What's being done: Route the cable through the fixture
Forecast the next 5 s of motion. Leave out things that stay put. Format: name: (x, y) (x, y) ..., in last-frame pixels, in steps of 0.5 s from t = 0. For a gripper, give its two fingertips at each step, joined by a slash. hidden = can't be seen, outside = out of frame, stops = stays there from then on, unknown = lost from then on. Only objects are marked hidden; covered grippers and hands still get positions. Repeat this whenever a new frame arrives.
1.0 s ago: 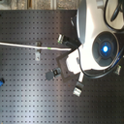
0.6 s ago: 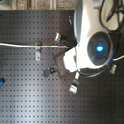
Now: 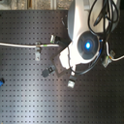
white cable with colored marks: (65, 45) (65, 43) (65, 41) (65, 41) (65, 41) (66, 39) stops
robot's right gripper: (76, 53)/(77, 52) (76, 50)/(77, 49) (73, 47)/(73, 47) (71, 47)/(72, 46) (72, 46)/(73, 46) (76, 43)/(77, 43) (76, 43)/(77, 43) (76, 45)/(77, 44) (74, 44)/(75, 44) (73, 44)/(74, 44) (73, 43)/(74, 44)

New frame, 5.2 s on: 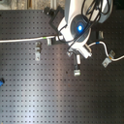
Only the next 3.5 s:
robot's right gripper: (73, 43)/(74, 44) (74, 41)/(75, 42) (74, 40)/(75, 41) (71, 41)/(72, 41) (72, 44)/(72, 45) (74, 42)/(75, 42) (75, 41)/(76, 42) (75, 40)/(76, 41)

